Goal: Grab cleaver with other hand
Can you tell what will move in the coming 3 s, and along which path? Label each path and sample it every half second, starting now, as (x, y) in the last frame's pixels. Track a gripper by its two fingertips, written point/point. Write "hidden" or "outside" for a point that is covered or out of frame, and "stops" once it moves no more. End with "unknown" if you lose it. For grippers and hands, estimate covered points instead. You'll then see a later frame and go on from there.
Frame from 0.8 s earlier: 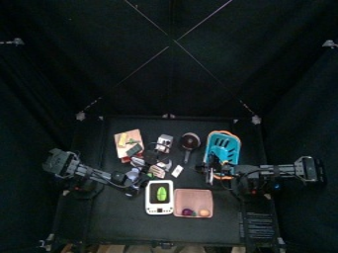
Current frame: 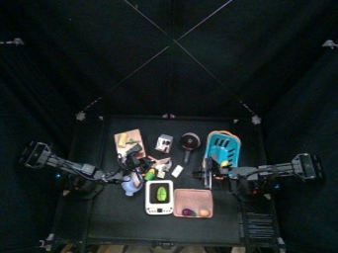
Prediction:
toy cleaver: (157, 163) (155, 178) (153, 190) (153, 192) (154, 188) (155, 186) (155, 184)
left gripper: (153, 164)/(153, 162) (151, 179)/(151, 177) (149, 190)/(149, 188) (149, 192)/(149, 190) (150, 188)/(150, 186) (150, 186)/(150, 184) (151, 185)/(151, 183)
right gripper: (192, 172)/(192, 176) (180, 176)/(181, 183) (174, 179)/(174, 187) (171, 181)/(172, 189) (168, 183)/(169, 191) (166, 183)/(167, 190) (165, 182)/(166, 189)

